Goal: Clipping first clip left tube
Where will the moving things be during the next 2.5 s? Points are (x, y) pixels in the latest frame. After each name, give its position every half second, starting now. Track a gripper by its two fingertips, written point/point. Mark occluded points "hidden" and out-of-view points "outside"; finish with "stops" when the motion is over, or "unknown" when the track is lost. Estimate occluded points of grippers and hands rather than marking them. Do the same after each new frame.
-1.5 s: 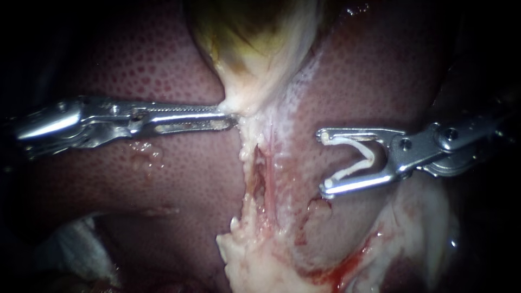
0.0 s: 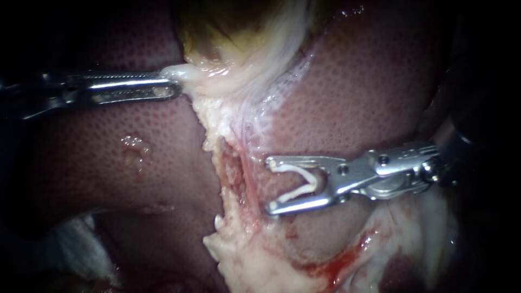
white surgical clip: (294, 183) (257, 195) (232, 204) (227, 206) (221, 208) (218, 209)
right gripper: (268, 161)/(268, 210) (233, 175)/(232, 221) (209, 187)/(208, 226) (203, 195)/(202, 222) (197, 202)/(196, 218) (194, 207)/(193, 216)

